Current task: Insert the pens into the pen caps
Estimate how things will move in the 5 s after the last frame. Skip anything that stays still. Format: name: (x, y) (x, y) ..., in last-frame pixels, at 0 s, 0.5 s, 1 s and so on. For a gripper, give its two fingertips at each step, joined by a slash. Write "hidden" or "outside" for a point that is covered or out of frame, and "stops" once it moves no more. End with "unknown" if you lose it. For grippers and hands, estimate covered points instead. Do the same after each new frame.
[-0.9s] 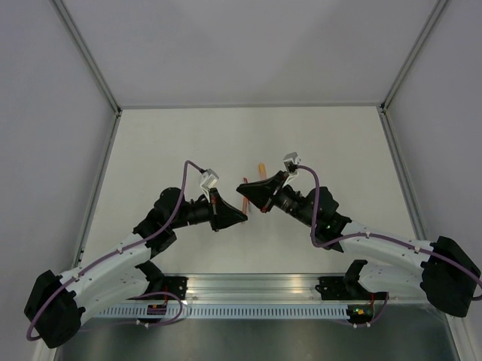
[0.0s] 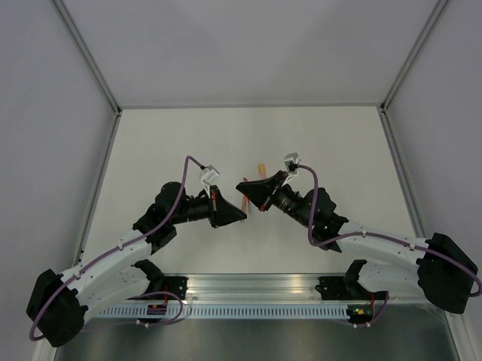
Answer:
thin orange pen with cap: (244, 205) (245, 199) (253, 191) (251, 200) (253, 206) (254, 208) (252, 208) (247, 204) (251, 194) (260, 190) (258, 201)
robot's left gripper: (245, 212)/(245, 212) (239, 200)/(242, 204) (239, 196)/(246, 205) (244, 196)/(251, 205) (256, 202)/(256, 202) (258, 203)/(258, 203) (257, 202)/(257, 202) (251, 200)/(251, 200) (239, 182)/(248, 187) (220, 192)/(237, 192) (204, 186)/(224, 184)
robot's right gripper: (238, 186)/(238, 186) (235, 181)/(235, 181) (248, 168)/(248, 168) (244, 178)/(244, 178) (247, 184)/(247, 184) (250, 187)/(250, 187) (248, 186)/(248, 186) (244, 184)/(244, 184) (250, 153)/(250, 153) (254, 176)/(254, 176) (250, 185)/(256, 184)

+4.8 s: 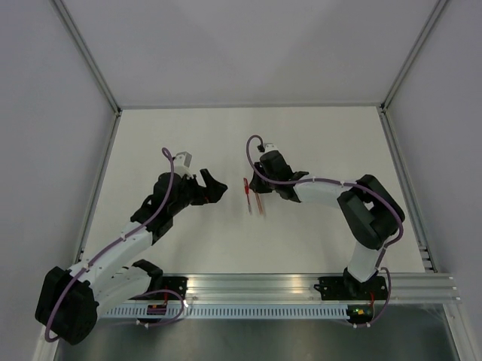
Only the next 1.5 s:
robot's right gripper: (252, 185)/(254, 185) (255, 177)/(264, 176) (266, 186)/(287, 185) (270, 185)/(292, 185)

